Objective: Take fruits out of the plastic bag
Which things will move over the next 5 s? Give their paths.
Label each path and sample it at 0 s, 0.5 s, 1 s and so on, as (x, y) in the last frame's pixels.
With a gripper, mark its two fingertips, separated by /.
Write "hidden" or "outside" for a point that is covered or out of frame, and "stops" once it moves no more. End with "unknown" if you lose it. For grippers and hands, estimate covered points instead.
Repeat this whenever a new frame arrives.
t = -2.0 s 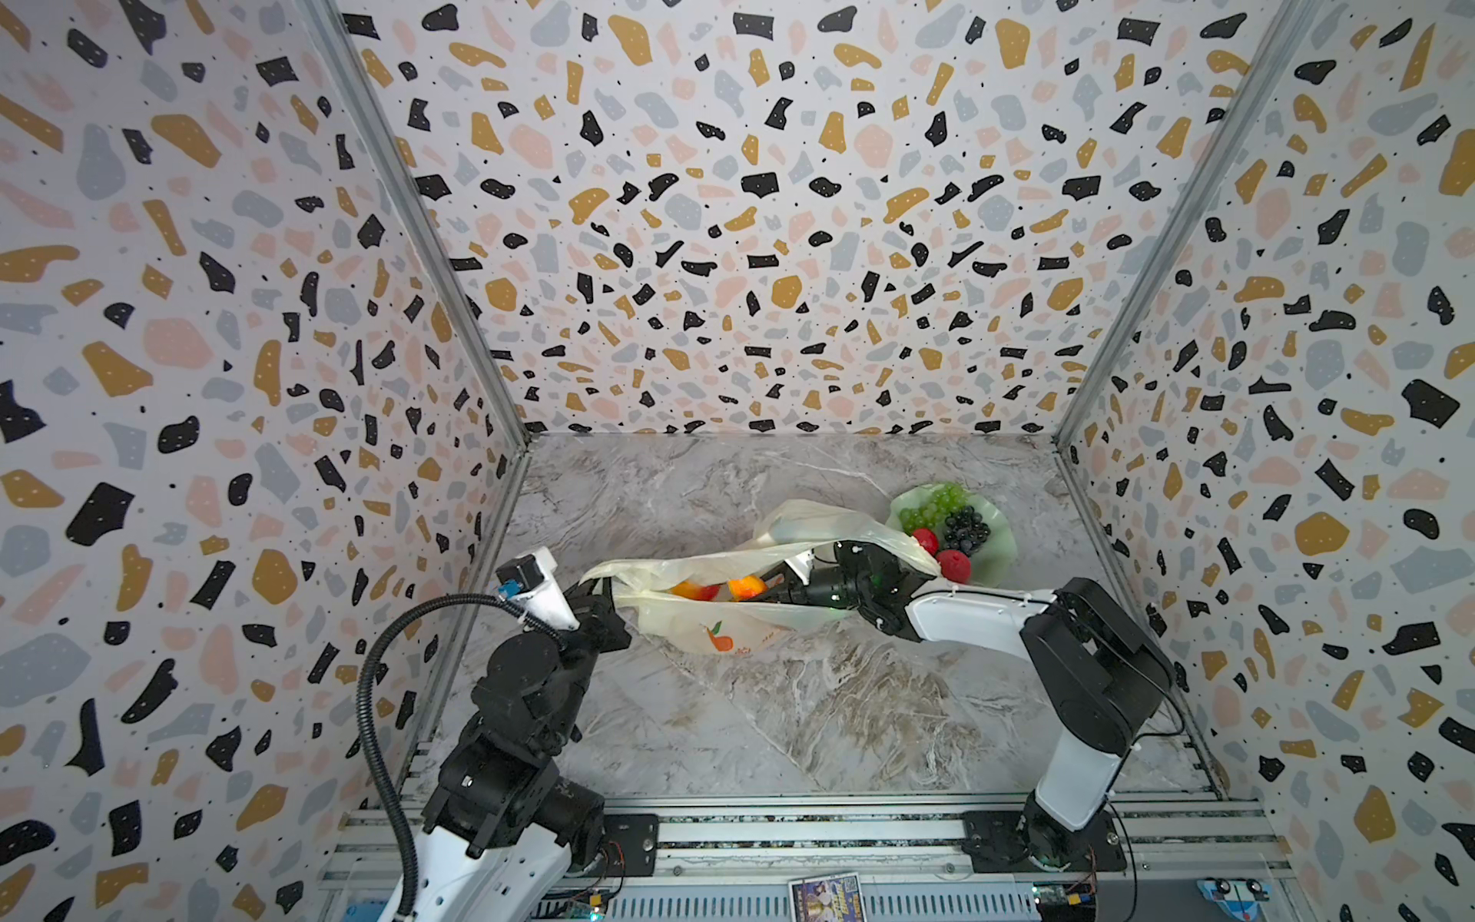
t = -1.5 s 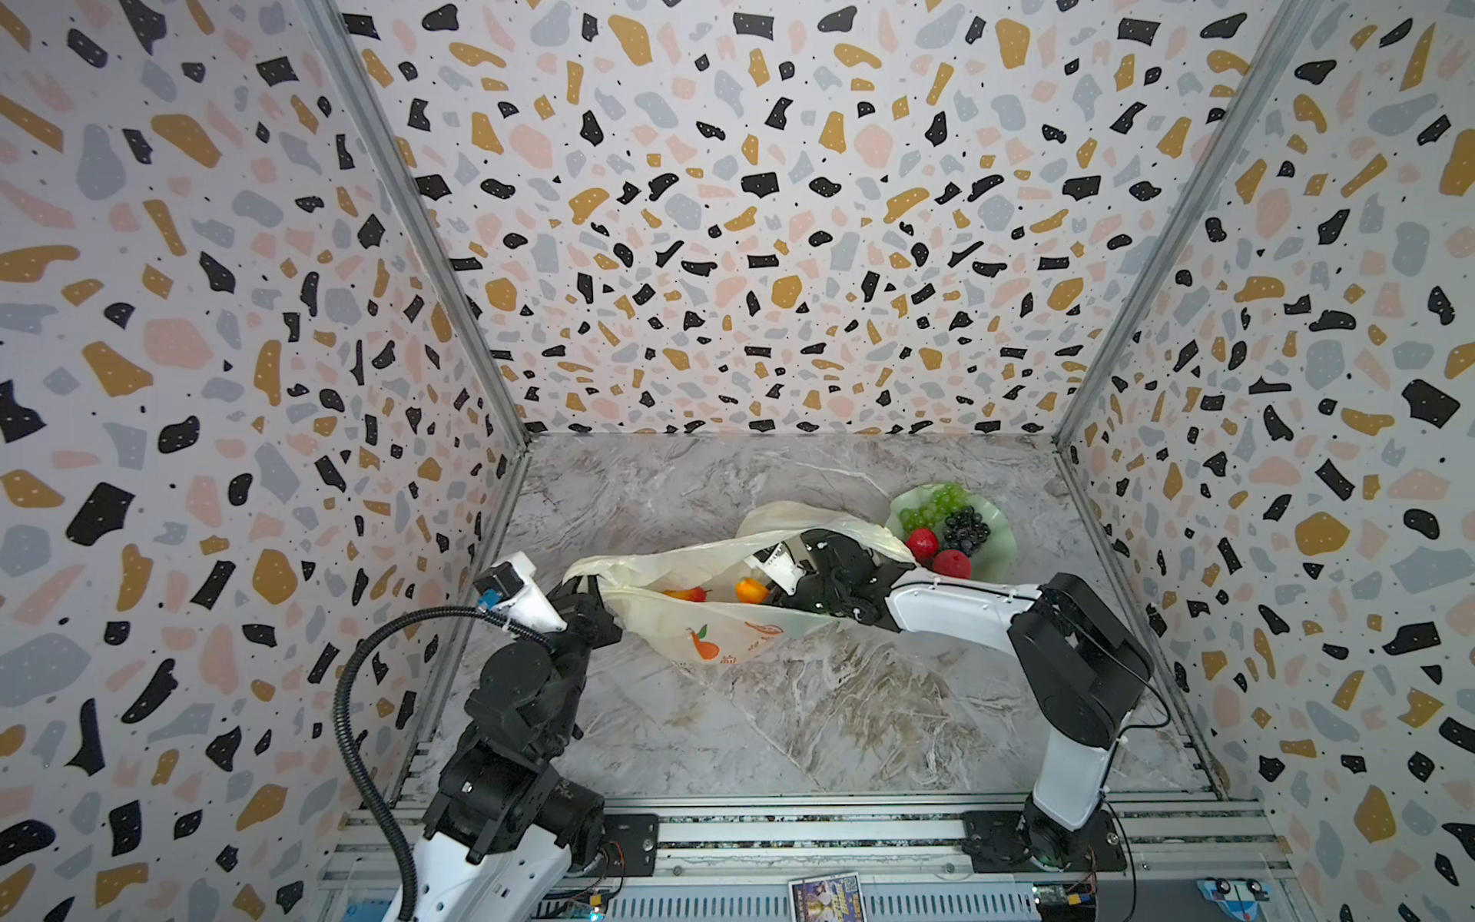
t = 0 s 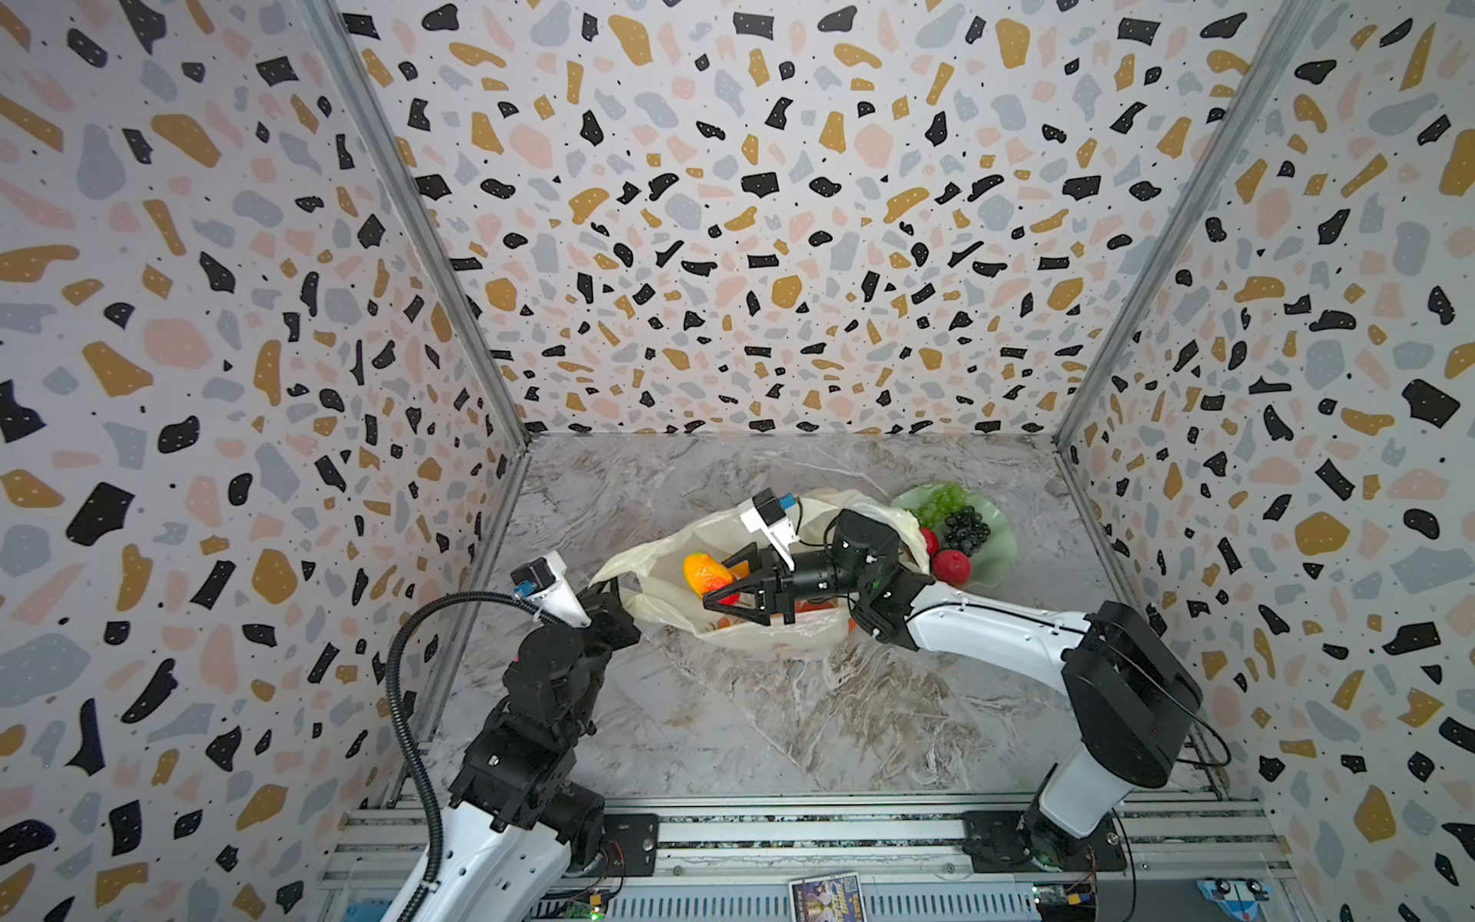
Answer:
cream plastic bag: (761, 576) (752, 580) (753, 584) (751, 590) (751, 590) (752, 590) (758, 591) (777, 594) (778, 601) (779, 609) (779, 621)
orange-red mango: (710, 576) (720, 584) (778, 513) (895, 453) (979, 527) (984, 553) stops
robot's left gripper: (611, 574)/(611, 574) (605, 577)/(605, 577) (576, 562)/(576, 562) (573, 570)/(573, 570) (578, 573)/(578, 573) (580, 573)/(580, 573) (581, 573)/(581, 573) (612, 568)/(612, 568) (641, 581)/(641, 581) (646, 607)/(646, 607) (636, 630)/(636, 630)
robot's right gripper: (705, 599)/(703, 579) (727, 604)/(708, 596) (765, 538)/(751, 518) (888, 451)/(908, 443) (979, 543)/(1002, 552) (967, 547)/(998, 563) (966, 532)/(999, 546) (918, 487)/(943, 475) (835, 564)/(838, 548) (763, 635)/(764, 620) (765, 702)/(764, 680)

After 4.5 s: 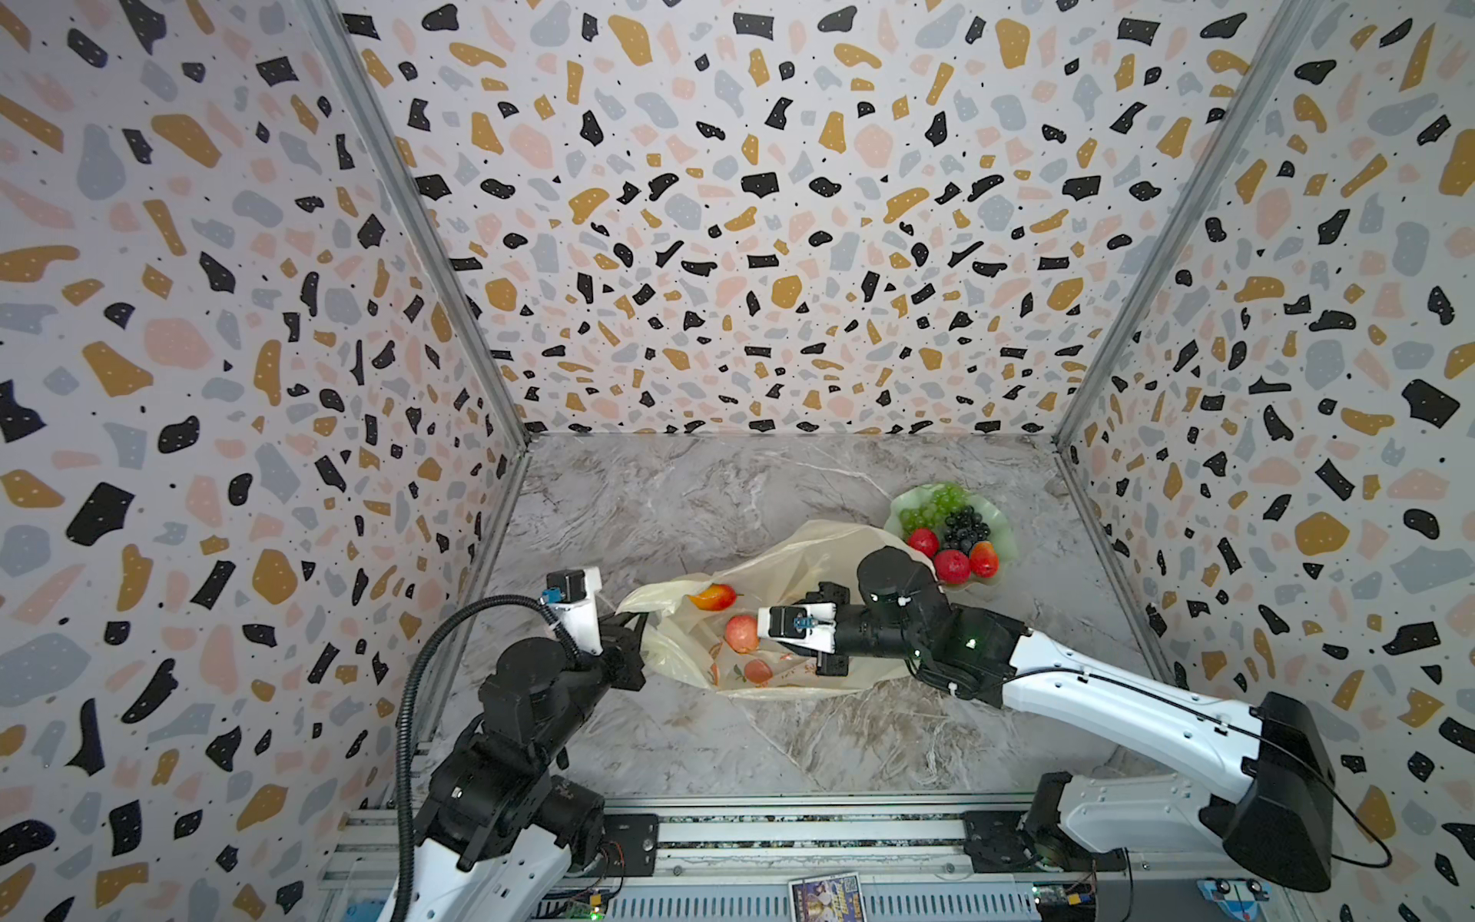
pink peach: (742, 632) (743, 628) (744, 625) hidden hidden hidden hidden (721, 625) (726, 641) (744, 629) (774, 576)
robot's left gripper: (646, 607)/(646, 607) (636, 630)/(636, 630) (635, 651)/(635, 651) stops
robot's right gripper: (763, 635)/(764, 620) (765, 702)/(764, 680) (765, 706)/(765, 677) (737, 665)/(750, 630) (717, 641)/(742, 611) (727, 623)/(756, 597) (735, 623)/(754, 605) (734, 626)/(753, 606) (729, 660)/(742, 630) (747, 649)/(761, 617) (778, 599)/(797, 563)

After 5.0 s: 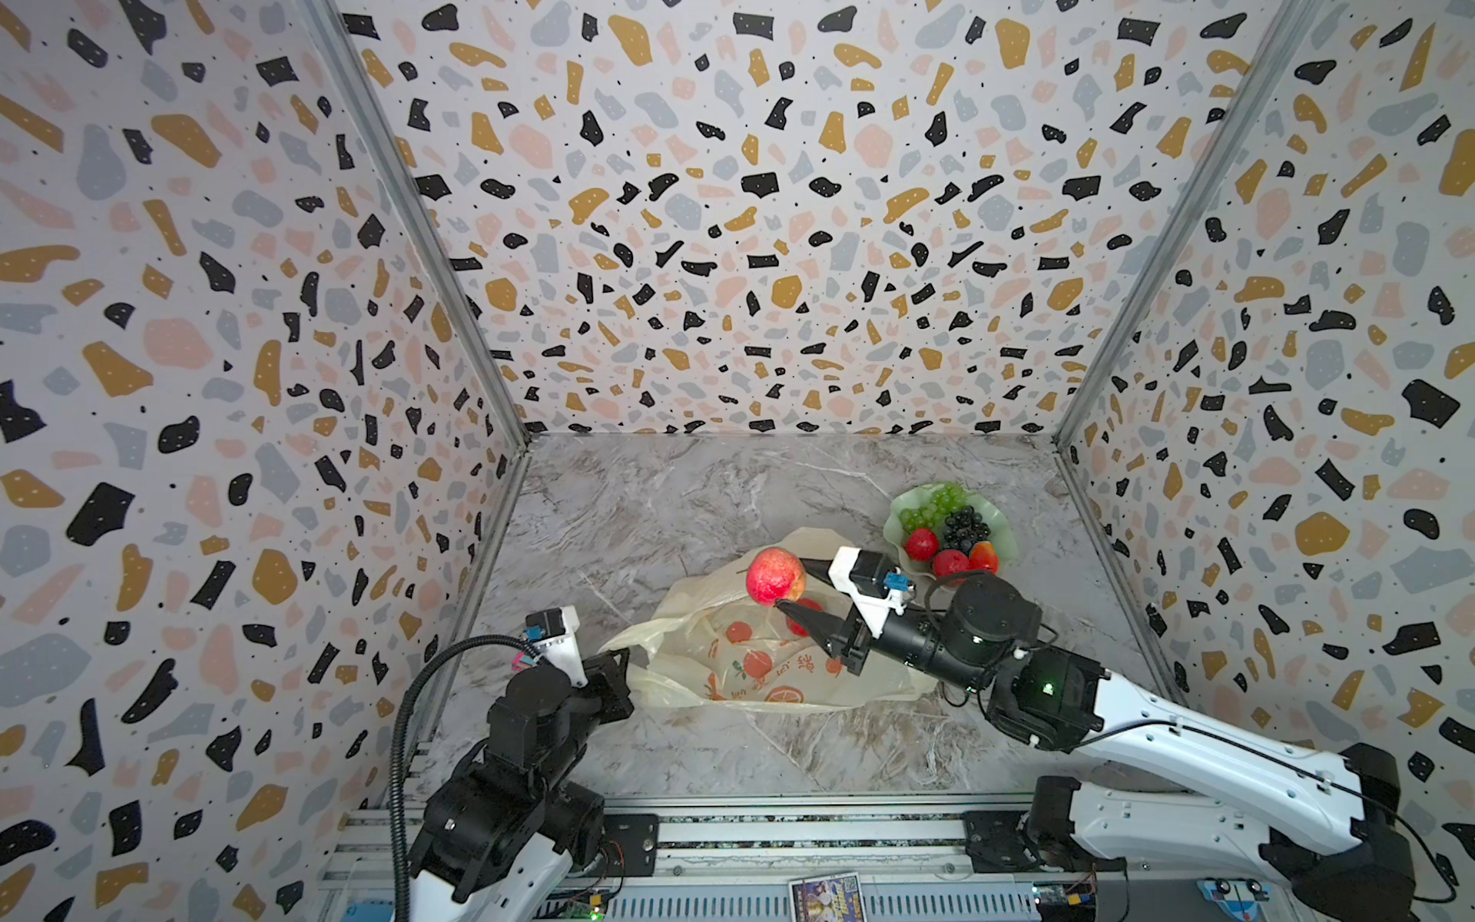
pink peach: (774, 576) (896, 509) (950, 509) (946, 528) (937, 525) (932, 521) (937, 510) (933, 504) (932, 504) (936, 513) (939, 522)
robot's right gripper: (779, 599)/(797, 563) (889, 502)/(921, 484) (946, 521)/(972, 519) (939, 530)/(963, 529) (934, 526)/(957, 525) (926, 527)/(955, 525) (930, 512)/(962, 509) (919, 516)/(960, 512) (935, 506)/(981, 506) (933, 525)/(977, 526) (925, 523)/(967, 525)

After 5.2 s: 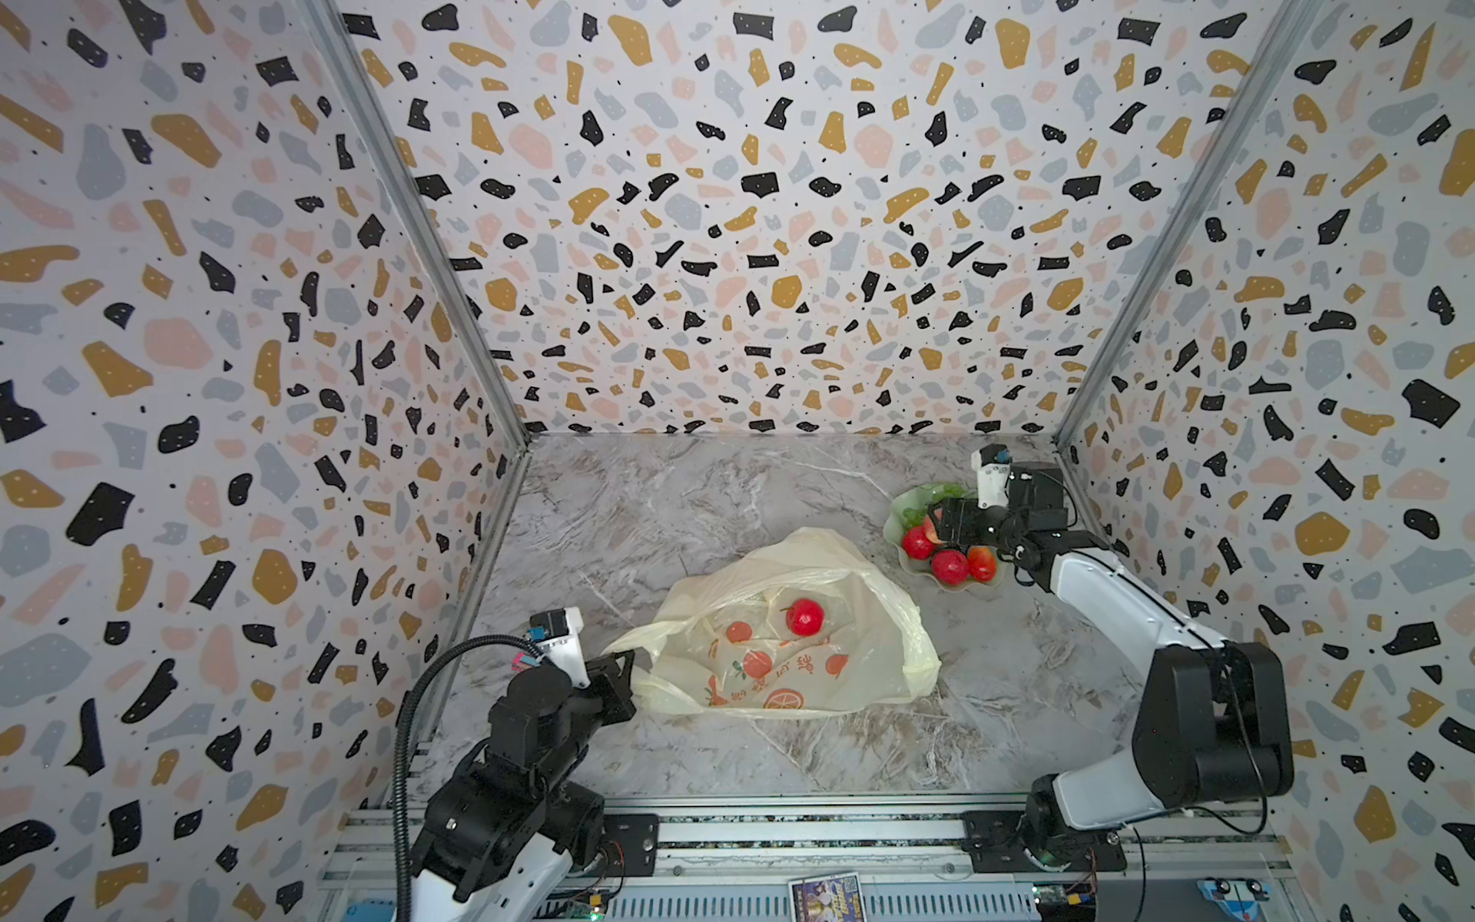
cream plastic bag: (786, 627) (786, 627) (786, 627) (786, 627) (786, 627) (786, 627) (779, 618) (765, 606) stops
red apple: (804, 618) (804, 618) hidden hidden hidden hidden hidden (784, 592) stops
robot's right gripper: (928, 510)/(970, 512) (852, 497)/(879, 469) (731, 678)/(730, 629) (754, 654)/(755, 615) (768, 643)/(775, 596) (773, 642)/(782, 591) (771, 628)/(790, 582) (782, 616)/(819, 588) (765, 588)/(807, 571) (764, 585)/(804, 572) (766, 593)/(801, 582)

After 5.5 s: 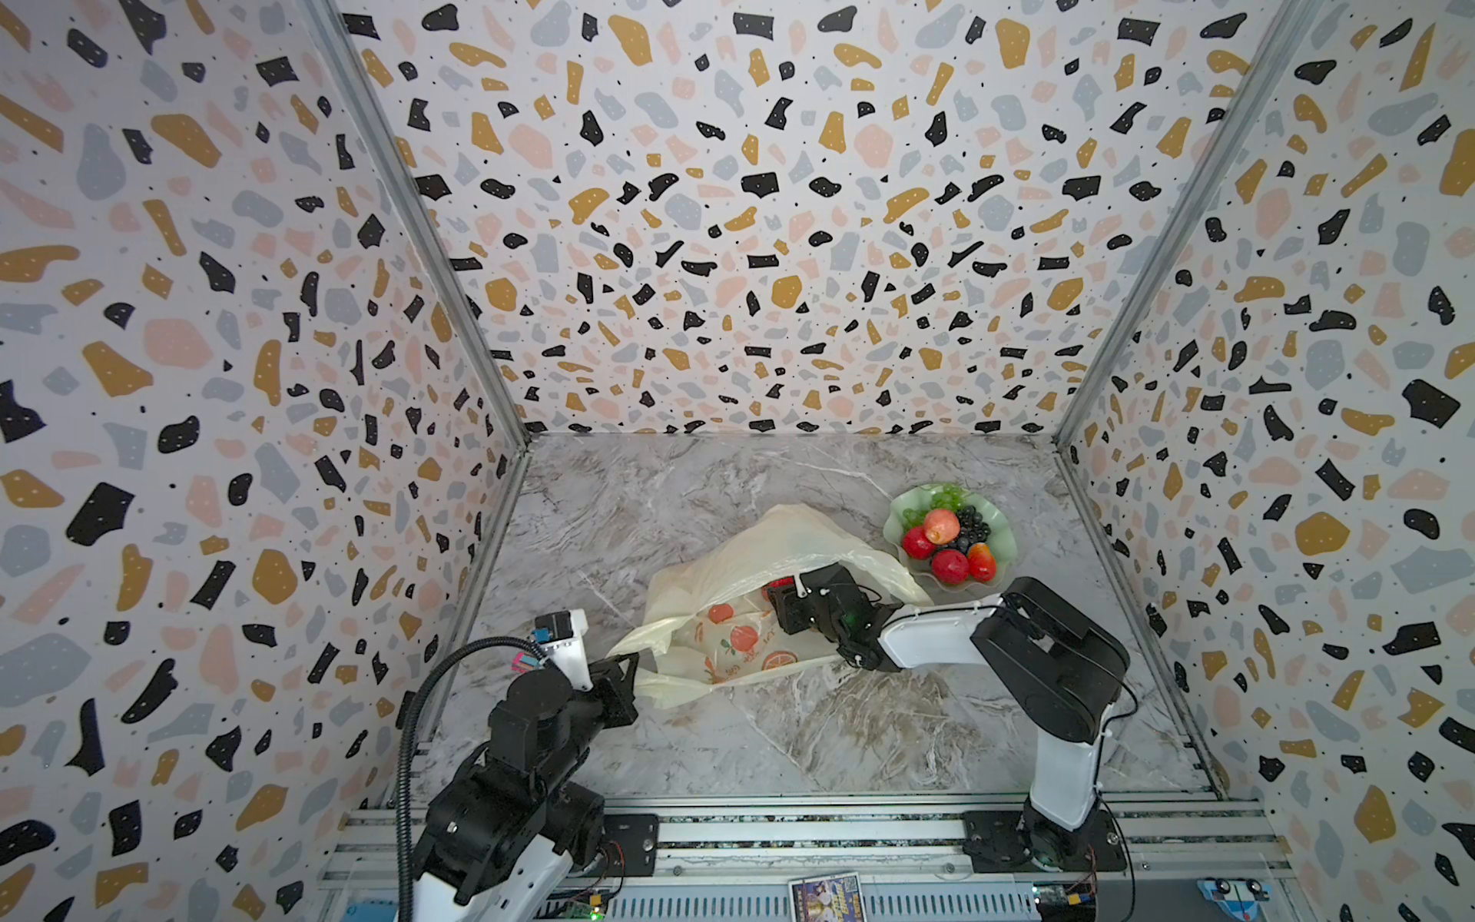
red apple: (779, 590) (767, 592) (719, 615) (713, 633) (738, 587) (828, 511) (927, 467) (928, 532) (917, 549) (916, 551) hidden
robot's left gripper: (634, 654)/(636, 653) (637, 648)/(639, 647) (645, 609)/(646, 609) (618, 587)/(618, 587) (594, 588)/(595, 588) (594, 592)/(596, 592) (612, 597)/(613, 596) stops
robot's right gripper: (771, 592)/(795, 584) (752, 592)/(773, 580) (725, 631)/(734, 607) (725, 652)/(722, 622) (738, 624)/(733, 589) (823, 504)/(835, 476) (935, 477)/(958, 475) (910, 543)/(934, 543) (903, 562)/(934, 559) (899, 557)/(937, 553) (890, 532)/(930, 524)

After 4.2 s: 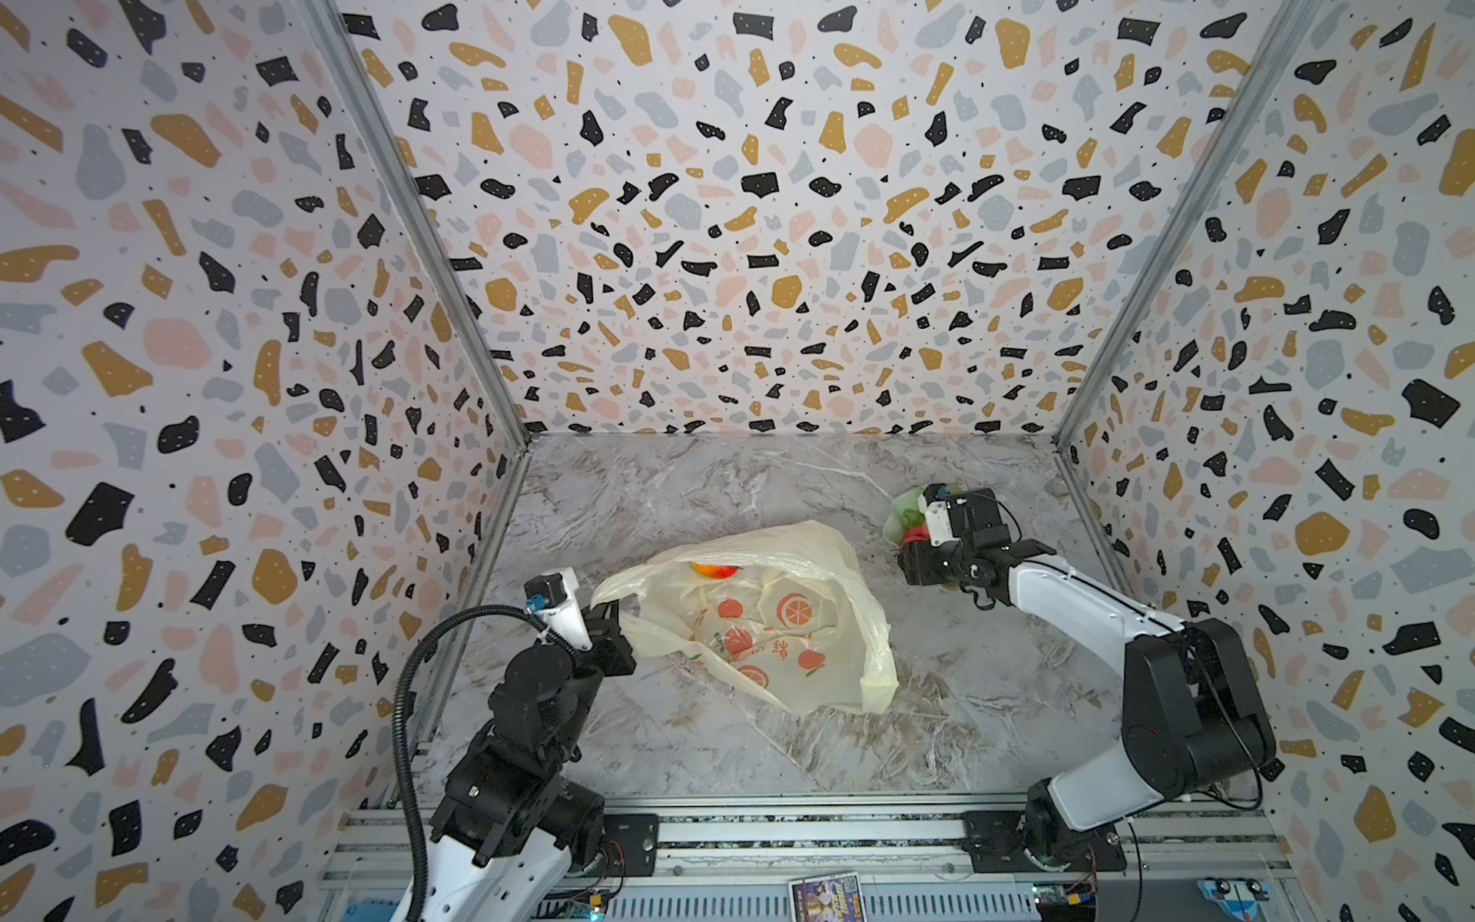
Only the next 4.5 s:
cream plastic bag: (761, 615) (758, 615) (758, 615) (759, 615) (760, 615) (761, 615) (759, 617) (760, 593) (748, 578) (741, 573)
robot's left gripper: (612, 595)/(615, 595) (612, 595)/(615, 595) (613, 595)/(615, 595) (618, 596)/(620, 596) (630, 597)/(632, 597) (630, 596)/(633, 596) (635, 597)/(637, 597) stops
robot's right gripper: (901, 560)/(935, 557) (901, 550)/(941, 545) (846, 533)/(882, 512) (746, 651)/(753, 608) (729, 656)/(729, 629) (738, 625)/(741, 595) (741, 613)/(747, 579) (728, 582)/(750, 557) (706, 577)/(731, 564) (676, 566)/(706, 561)

